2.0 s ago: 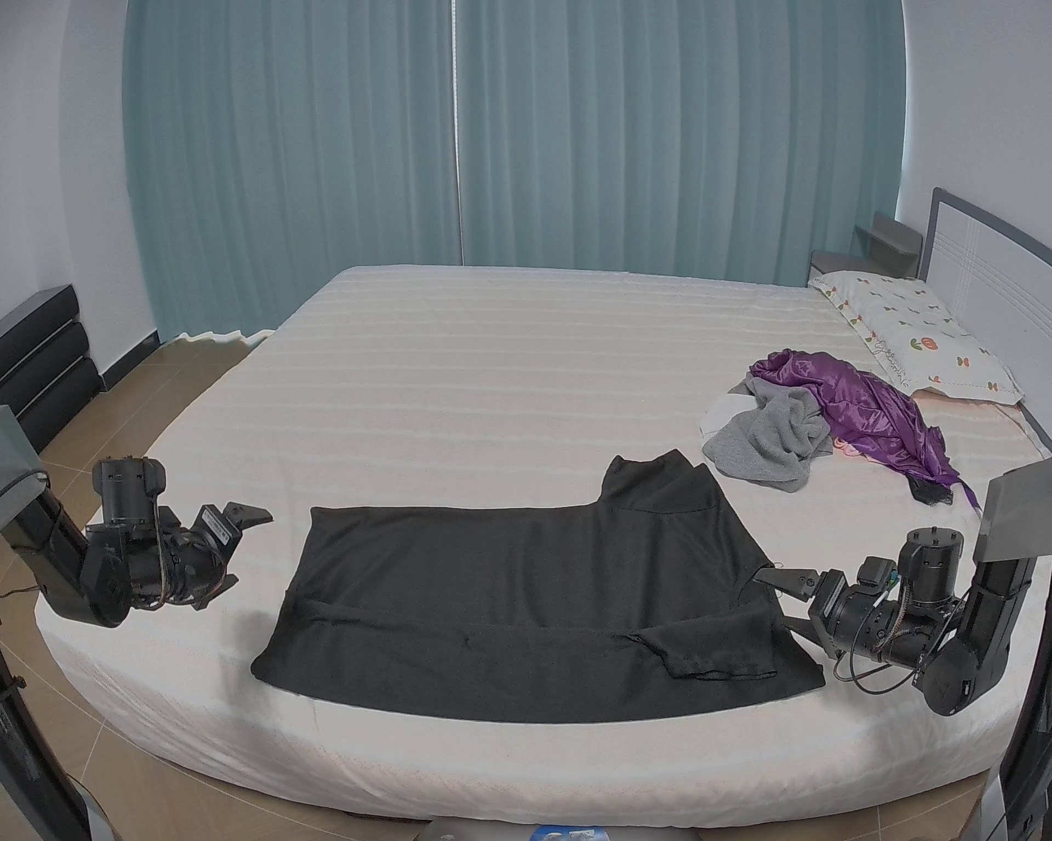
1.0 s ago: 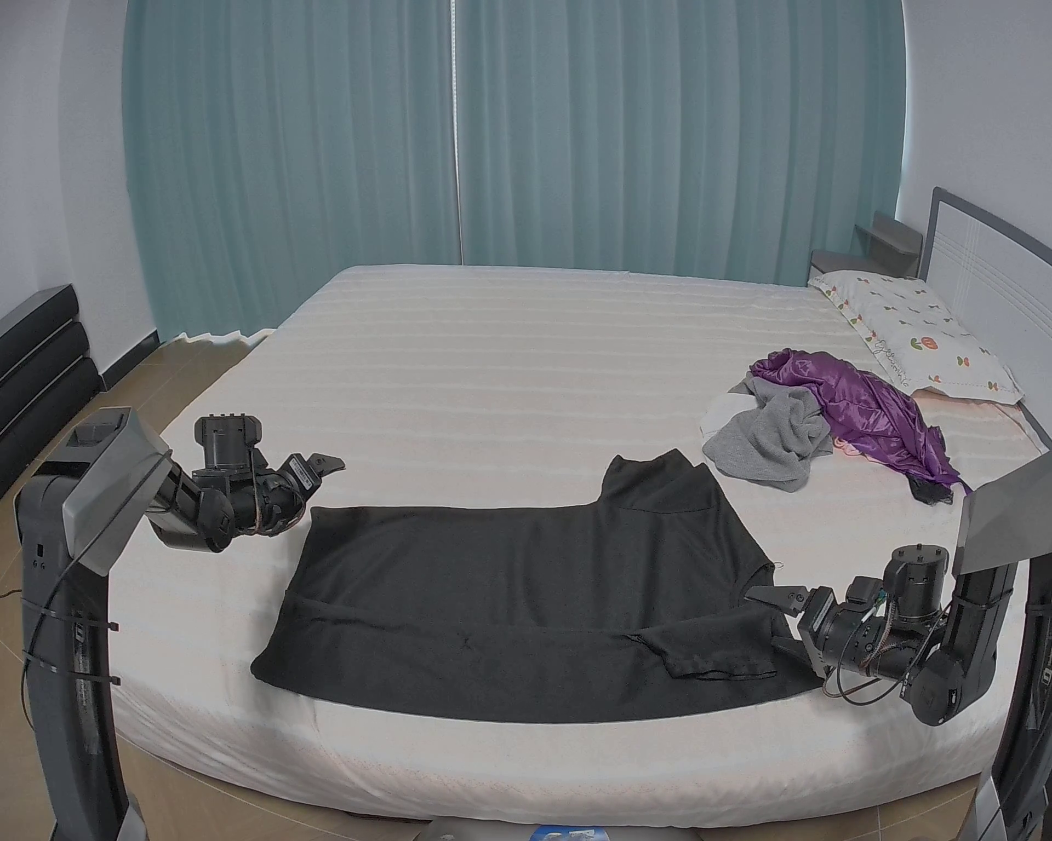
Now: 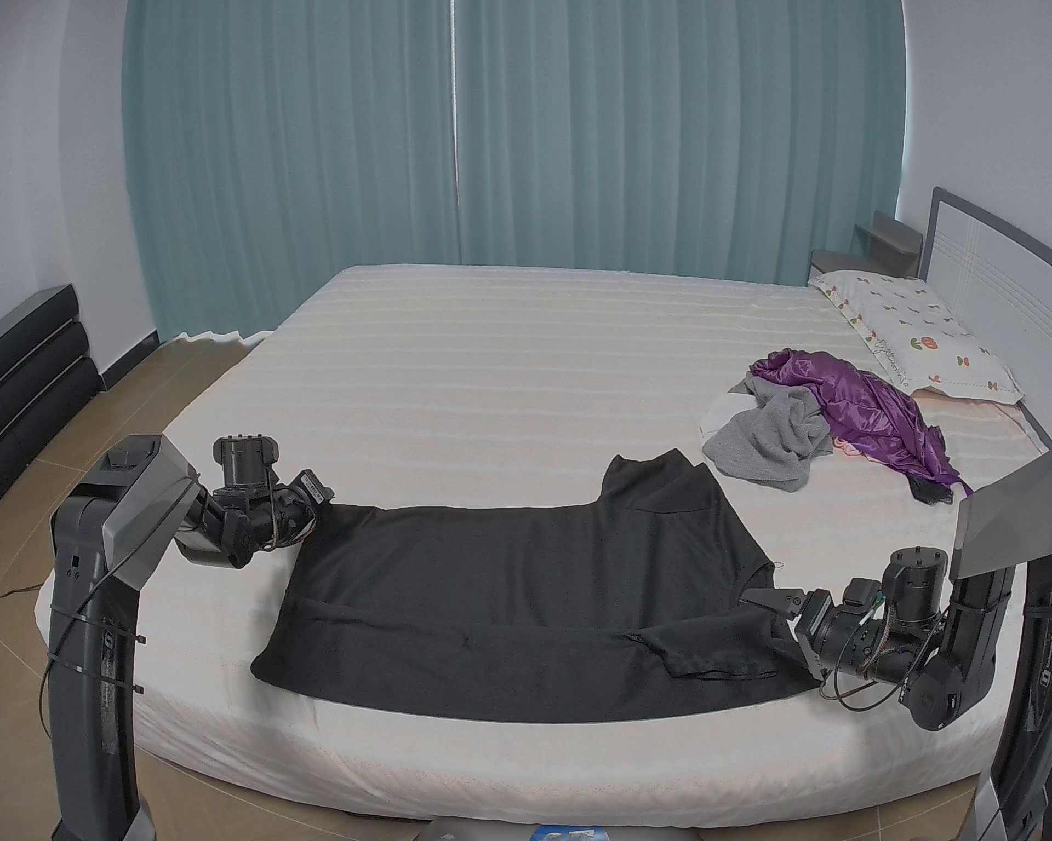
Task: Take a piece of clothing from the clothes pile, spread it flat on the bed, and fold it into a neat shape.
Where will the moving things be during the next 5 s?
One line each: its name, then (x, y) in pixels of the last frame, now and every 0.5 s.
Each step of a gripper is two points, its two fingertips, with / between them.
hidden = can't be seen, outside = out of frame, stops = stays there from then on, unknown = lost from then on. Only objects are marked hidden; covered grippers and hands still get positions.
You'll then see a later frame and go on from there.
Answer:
robot's left gripper: (319, 503)/(330, 492) (313, 496)/(315, 494) (314, 496)/(316, 493) (311, 502)/(313, 499) (311, 503)/(312, 500) (310, 503)/(312, 500) (308, 496)/(310, 493) (299, 486)/(301, 483) stops
robot's right gripper: (746, 596)/(771, 641) (745, 570)/(770, 614) (716, 503)/(753, 544) (692, 457)/(737, 493) (687, 458)/(733, 487) (720, 483)/(722, 485) (727, 480)/(730, 481) (743, 464)/(745, 466) (754, 461)/(756, 463) (756, 472)/(758, 474) (762, 480)/(764, 483)

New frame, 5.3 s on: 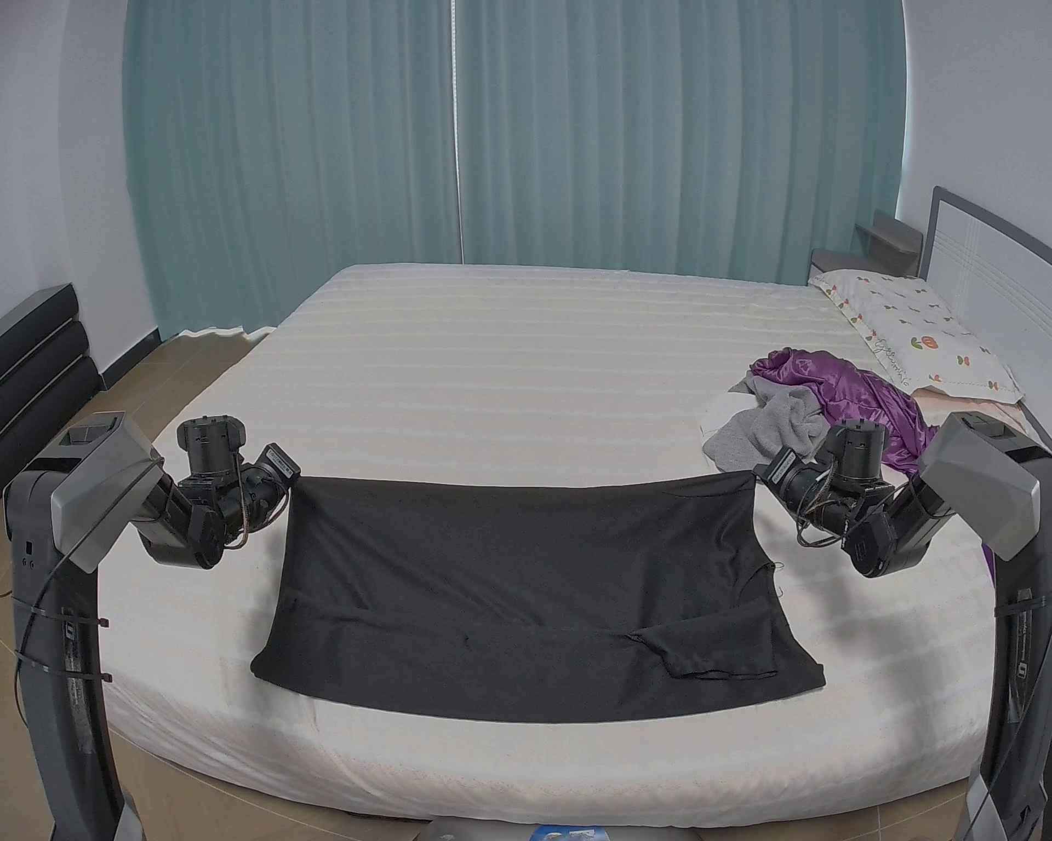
black T-shirt: (536, 593) (537, 601) (540, 614) (545, 626) stops
robot's left gripper: (292, 472)/(294, 469) (290, 488)/(292, 485) (277, 507)/(279, 504) (274, 561)/(276, 559) (269, 583)/(284, 571) (254, 556)/(298, 517) (277, 562)/(318, 528) (293, 539)/(295, 536) stops
robot's right gripper: (760, 471)/(761, 473) (760, 491)/(762, 493) (768, 512)/(770, 514) (771, 556)/(773, 558) (761, 585)/(768, 590) (745, 536)/(778, 574) (742, 530)/(771, 571) (741, 533)/(770, 574) (739, 526)/(768, 567) (740, 515)/(770, 555) (742, 523)/(765, 552)

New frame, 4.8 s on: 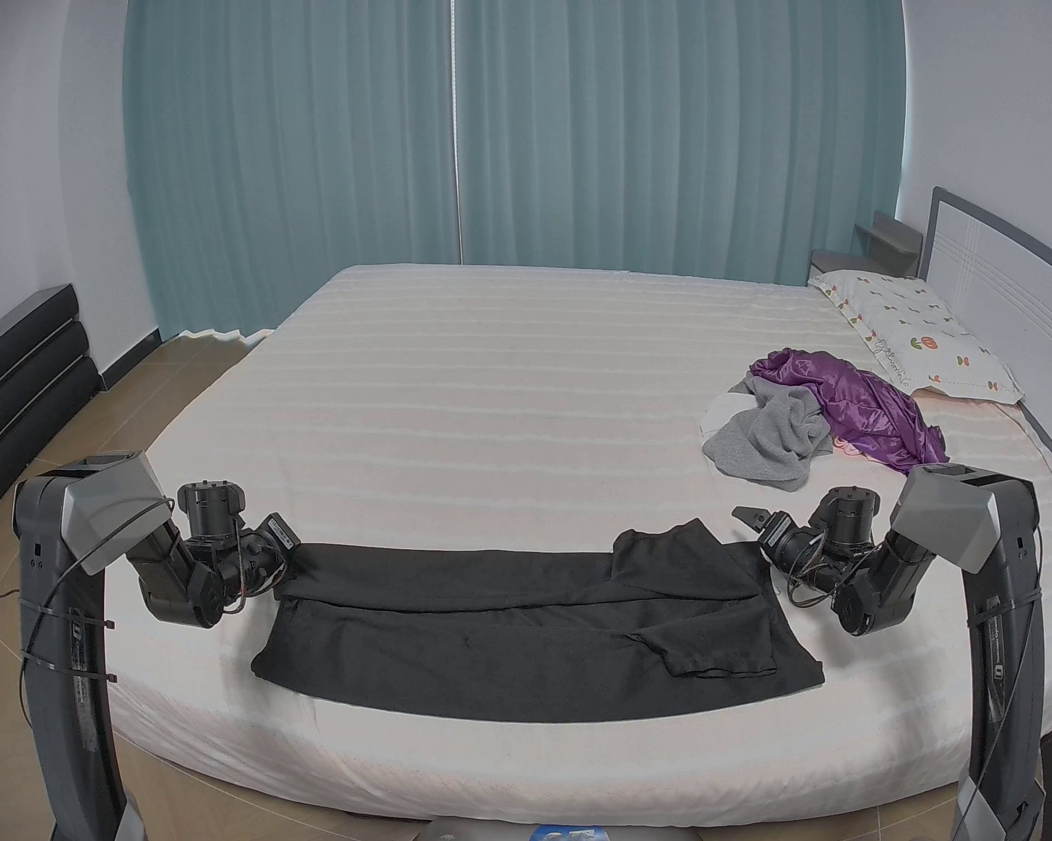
black T-shirt: (542, 626) (542, 626) (543, 626) (544, 627) (544, 622) (542, 605) stops
robot's left gripper: (291, 539)/(293, 536) (291, 539)/(293, 536) (290, 541)/(293, 538) (262, 558)/(299, 513) (244, 604)/(280, 551) (265, 651)/(305, 599) (269, 649)/(307, 605) (287, 630)/(289, 627) (286, 628)/(288, 625) (278, 619)/(281, 616) (265, 604)/(267, 600)
robot's right gripper: (739, 514)/(770, 553) (755, 536)/(756, 538) (756, 528)/(764, 539) (763, 507)/(786, 556) (766, 546)/(791, 601) (768, 573)/(794, 627) (756, 600)/(786, 651) (739, 630)/(777, 678) (746, 629)/(761, 648) (762, 628)/(764, 631) (773, 621)/(776, 624)

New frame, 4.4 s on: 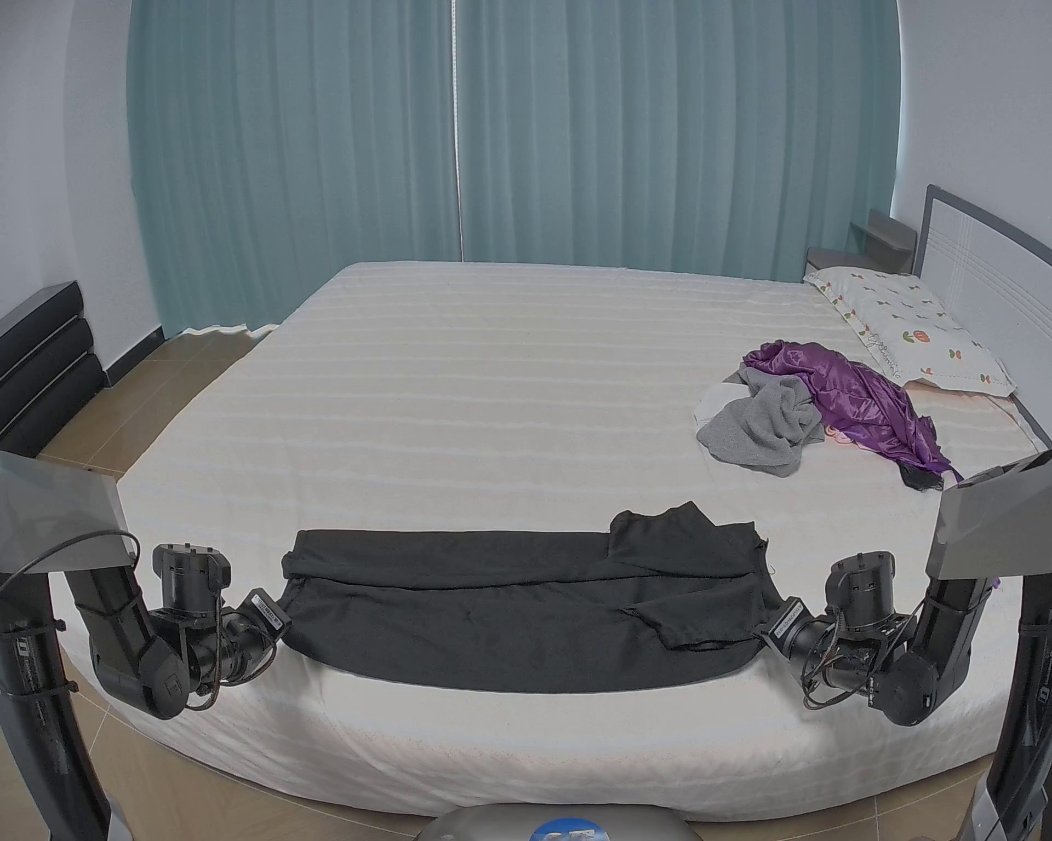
black T-shirt: (539, 603) (541, 603) (542, 603) (545, 610) (548, 618) (549, 621) (549, 621) (549, 621) (554, 621) (563, 622) (569, 623)
robot's left gripper: (281, 623)/(283, 620) (268, 605)/(270, 602) (261, 614)/(264, 611) (262, 634)/(265, 631) (257, 652)/(277, 633) (242, 661)/(288, 616) (236, 643)/(281, 595) (245, 638)/(287, 588) stops
robot's right gripper: (758, 632)/(761, 635) (772, 622)/(774, 625) (777, 637)/(780, 640) (780, 652)/(783, 655) (771, 662)/(783, 671) (771, 642)/(820, 678) (813, 601)/(858, 642) (771, 574)/(801, 637) (729, 599)/(759, 659) (728, 607)/(760, 666) (727, 624)/(762, 680)

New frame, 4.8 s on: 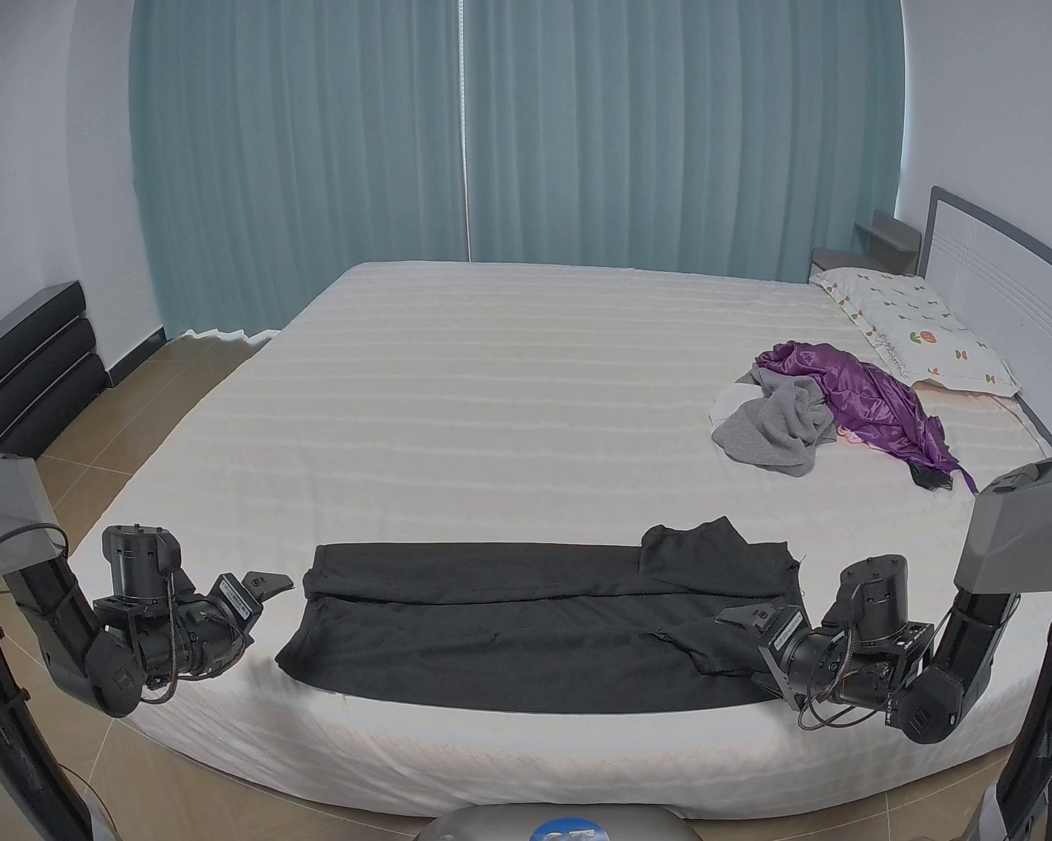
robot's right gripper: (726, 616)/(758, 674) (728, 634)/(764, 688) (736, 638)/(754, 666) (747, 650)/(749, 653) (755, 668)/(757, 670) (738, 664)/(779, 698) (752, 625)/(793, 673) (727, 645)/(769, 694) (723, 632)/(761, 685) (749, 622)/(797, 666) (773, 601)/(820, 644)

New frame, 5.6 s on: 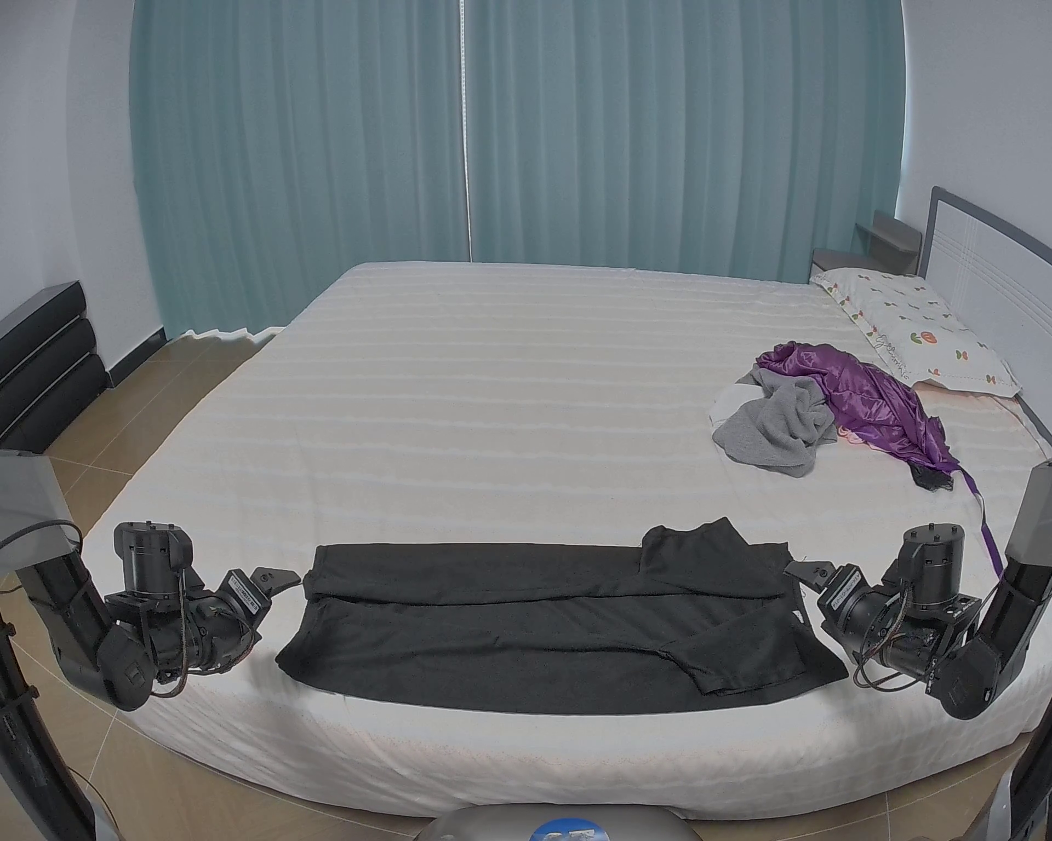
black T-shirt: (569, 623) (570, 649) (570, 652) (570, 654) (570, 654) (570, 654) (570, 654) (569, 652) (564, 641) (559, 631) (556, 624)
robot's left gripper: (258, 632)/(295, 577) (261, 639)/(299, 584) (284, 629)/(326, 578) (307, 601)/(320, 586) (306, 588)/(308, 585) (304, 586)/(307, 583) (305, 585)/(307, 582) (305, 585)/(307, 582) (302, 564)/(304, 561) (293, 500)/(295, 497) (287, 498)/(289, 495)
robot's right gripper: (791, 570)/(826, 624) (790, 572)/(824, 625) (782, 580)/(815, 634) (776, 576)/(809, 631) (738, 580)/(776, 631) (738, 570)/(776, 621) (728, 570)/(765, 626) (737, 578)/(768, 626) (767, 583)/(768, 586) (778, 523)/(780, 526) (780, 514)/(781, 517)

